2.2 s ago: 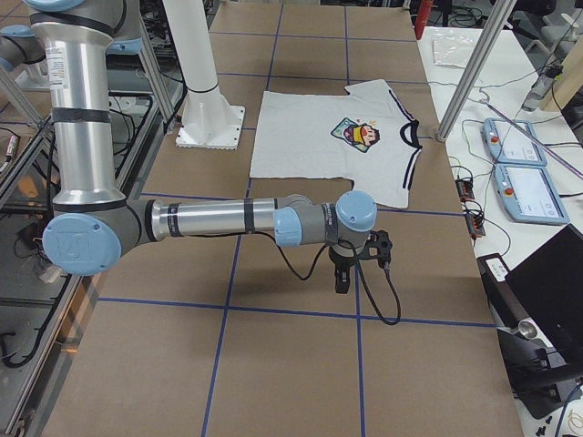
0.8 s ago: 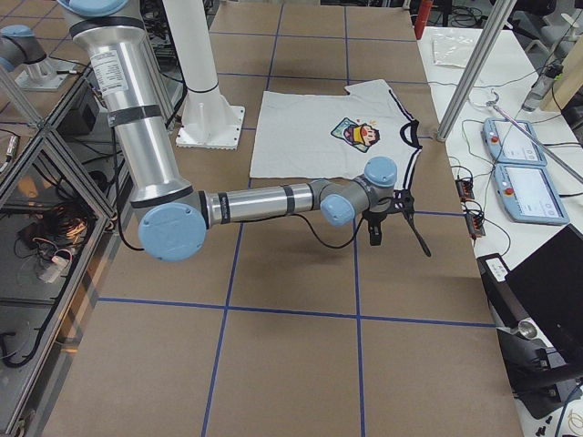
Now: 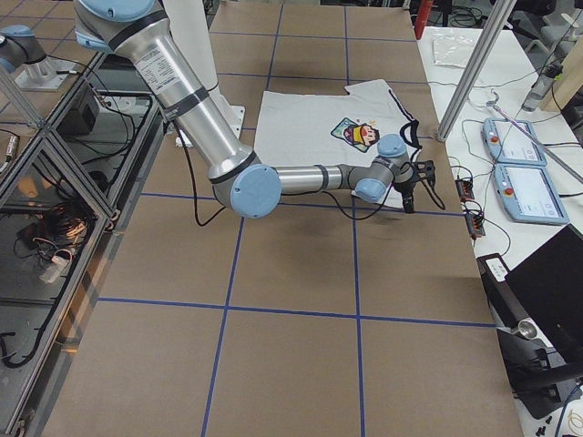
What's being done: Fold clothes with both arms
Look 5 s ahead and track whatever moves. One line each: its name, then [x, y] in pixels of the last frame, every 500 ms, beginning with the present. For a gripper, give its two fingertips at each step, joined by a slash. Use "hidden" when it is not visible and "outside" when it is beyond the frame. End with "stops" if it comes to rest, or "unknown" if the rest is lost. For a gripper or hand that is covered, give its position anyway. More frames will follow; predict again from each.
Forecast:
robot's right gripper: [410, 192]/[412, 212] [412, 194]/[411, 213] [410, 200]/[410, 212] [408, 204]/[408, 212] [406, 207]/[406, 208] [408, 206]/[408, 211] [410, 199]/[407, 215] [411, 201]/[408, 215] [410, 206]/[410, 206] [408, 190]/[408, 190] [393, 160]/[393, 160]

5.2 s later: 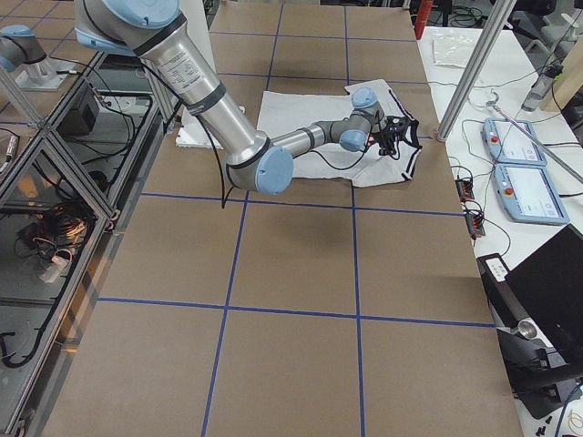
robot's left gripper: outside outside outside outside [357, 15]/[358, 21] [371, 46]/[374, 51] [378, 68]/[382, 73] [381, 76]/[384, 80] stops
robot's right gripper: [394, 154]/[393, 154] [398, 152]/[398, 152] [402, 157]/[402, 158] [407, 143]/[402, 153] [399, 124]/[391, 141] [384, 125]/[376, 144] [380, 130]/[372, 150] stops

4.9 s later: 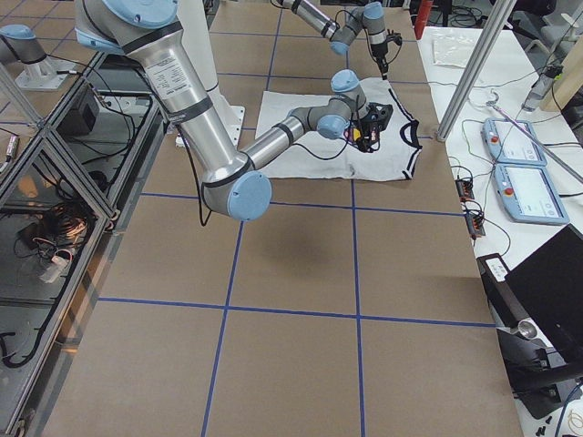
robot's left gripper: [385, 79]/[385, 79] [383, 88]/[383, 89] [389, 101]/[389, 101] [393, 104]/[393, 104] [391, 105]/[394, 107] [382, 98]/[385, 101] [351, 76]/[354, 78] [341, 68]/[343, 69] stops
robot's right gripper: [379, 132]/[371, 152] [379, 132]/[371, 152] [379, 134]/[371, 153] [379, 135]/[371, 154] [378, 135]/[370, 154] [359, 127]/[350, 147] [313, 134]/[302, 152] [285, 152]/[273, 166] [268, 167]/[253, 179] [261, 170]/[248, 180] [257, 170]/[247, 178]

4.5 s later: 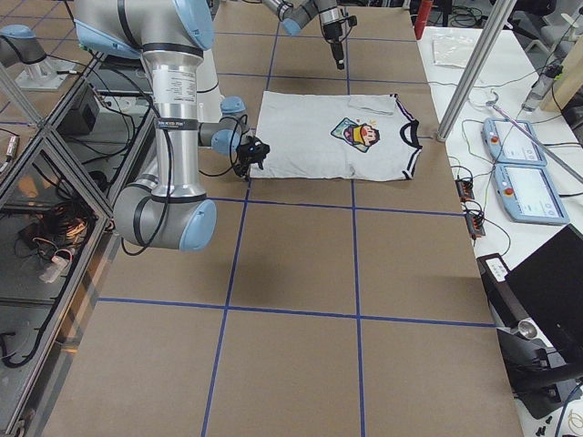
robot's left gripper: [340, 69]/[343, 70] [340, 70]/[342, 71] [339, 71]/[341, 72] [314, 78]/[318, 79] [279, 85]/[284, 89] [268, 88]/[273, 94] [266, 90]/[270, 95] [265, 90]/[269, 95] stops
robot's right gripper: [261, 170]/[248, 180] [257, 170]/[247, 178] [252, 173]/[252, 173] [250, 166]/[250, 167] [246, 164]/[246, 164] stops

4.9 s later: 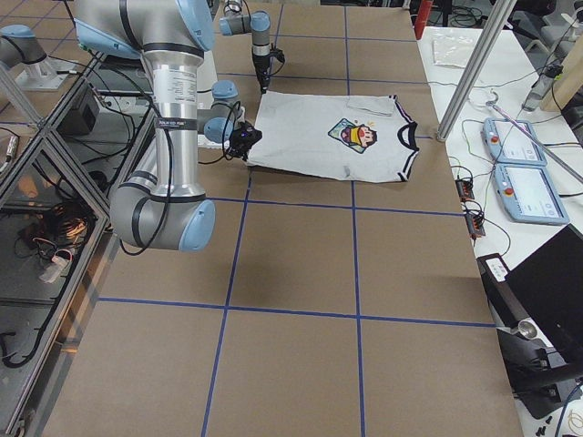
white printed T-shirt: [332, 137] [328, 135] [322, 133] [324, 133] [335, 134] [345, 135] [354, 136] stops
robot's left gripper: [263, 92]/[265, 95] [261, 89]/[261, 89] [250, 84]/[250, 84] [253, 79]/[253, 79] [295, 78]/[295, 78] [333, 80]/[333, 80] [351, 78]/[351, 78] [365, 84]/[366, 84] [374, 85]/[374, 85] [377, 87]/[377, 87] [378, 88]/[378, 88]
robot's right gripper: [246, 160]/[245, 160] [246, 159]/[245, 159] [236, 159]/[235, 159] [246, 152]/[245, 153] [291, 150]/[291, 150] [341, 155]/[341, 155] [374, 156]/[373, 156] [384, 161]/[384, 161] [388, 167]/[388, 167] [389, 170]/[389, 171] [392, 172]/[391, 172]

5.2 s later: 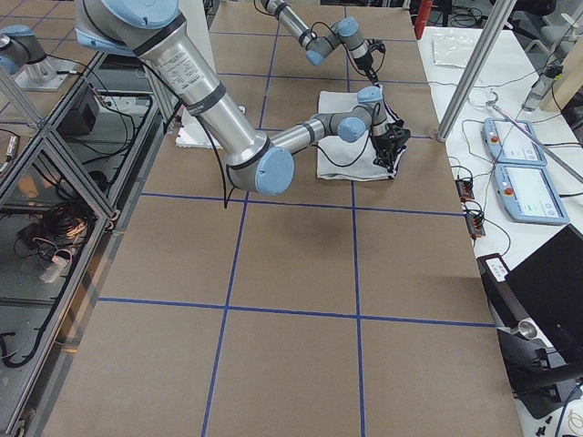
robot's right gripper: [393, 171]/[392, 172] [402, 160]/[393, 170] [375, 160]/[364, 175] [344, 161]/[331, 175] [334, 164]/[321, 178] [327, 170]/[320, 178] [315, 172]/[315, 172] [303, 169]/[303, 169] [318, 166]/[312, 173] [329, 166]/[321, 177] [332, 168]/[324, 178]

